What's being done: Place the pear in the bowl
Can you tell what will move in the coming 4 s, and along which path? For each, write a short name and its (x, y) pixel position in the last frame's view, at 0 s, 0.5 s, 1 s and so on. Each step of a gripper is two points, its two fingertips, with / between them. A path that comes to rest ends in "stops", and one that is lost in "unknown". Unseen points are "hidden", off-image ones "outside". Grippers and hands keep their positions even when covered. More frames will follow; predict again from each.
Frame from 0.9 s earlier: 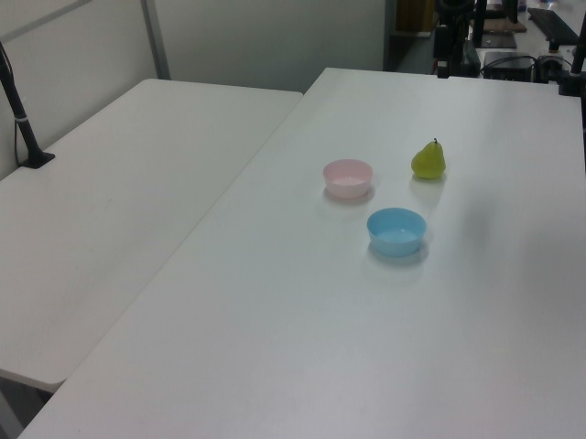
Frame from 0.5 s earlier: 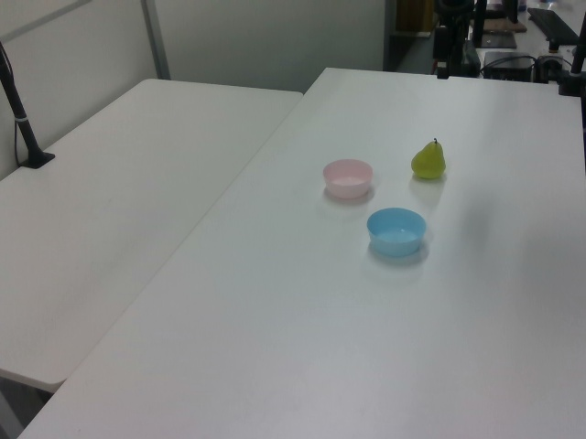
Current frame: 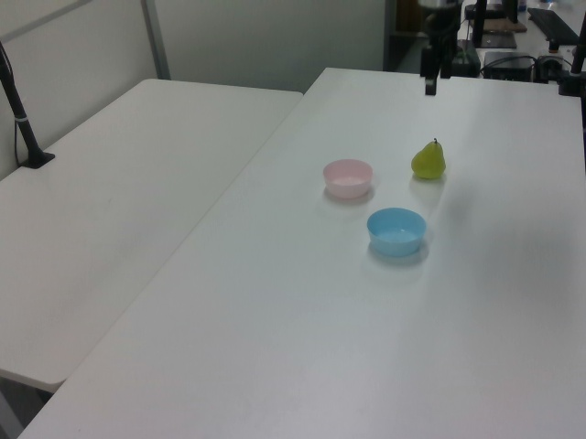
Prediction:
green pear: (428, 162) (428, 162) (428, 162) (428, 160) (422, 132) (383, 133) (360, 158) (349, 170) (346, 170)
gripper: (444, 80)/(431, 96) (430, 126)/(418, 146) (435, 145)/(427, 167) (434, 152)/(429, 166) (428, 122)/(423, 135) (390, 122)/(384, 133) (360, 157)/(351, 170) (363, 156)/(350, 177) (382, 104)/(366, 122)

